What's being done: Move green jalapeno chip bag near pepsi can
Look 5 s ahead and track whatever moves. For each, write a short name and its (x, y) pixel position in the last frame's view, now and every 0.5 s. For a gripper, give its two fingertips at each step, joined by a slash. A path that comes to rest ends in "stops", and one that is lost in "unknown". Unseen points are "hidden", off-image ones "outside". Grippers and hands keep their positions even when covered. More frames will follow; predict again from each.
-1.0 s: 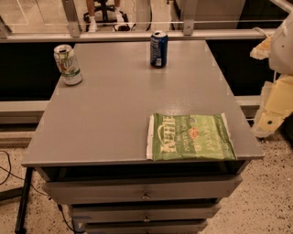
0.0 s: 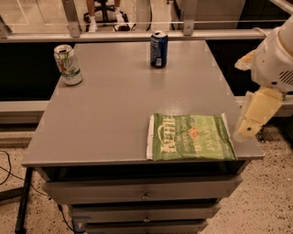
green jalapeno chip bag: (190, 137) (190, 137) (190, 137) (190, 137) (189, 138) (188, 128) (190, 101) (188, 101) (188, 91) (198, 72) (206, 53)
robot gripper: (239, 138)/(236, 65) (216, 143)/(217, 80) (204, 147)/(209, 93) (199, 142)/(205, 107) (198, 135)/(200, 124) (201, 117)/(201, 112) (203, 86)/(204, 82) (201, 86)/(201, 82) (201, 80)/(201, 76) (210, 61)/(211, 57) (218, 42)/(218, 39)

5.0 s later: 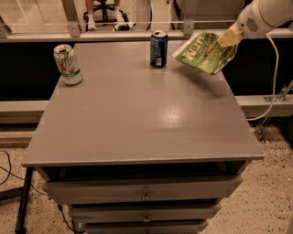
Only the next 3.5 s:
green jalapeno chip bag: (206, 53) (201, 46) (190, 47) (183, 49) (179, 54) (180, 58) (179, 58) (178, 58)
blue pepsi can: (159, 49) (159, 49) (159, 49) (158, 49) (154, 50) stops
robot gripper: (218, 42)/(218, 39) (211, 37)/(211, 34) (199, 38)/(199, 35) (190, 41)/(190, 38) (185, 46)/(185, 42) (171, 56)/(182, 43) (181, 60)/(191, 47) (193, 62)/(201, 49)

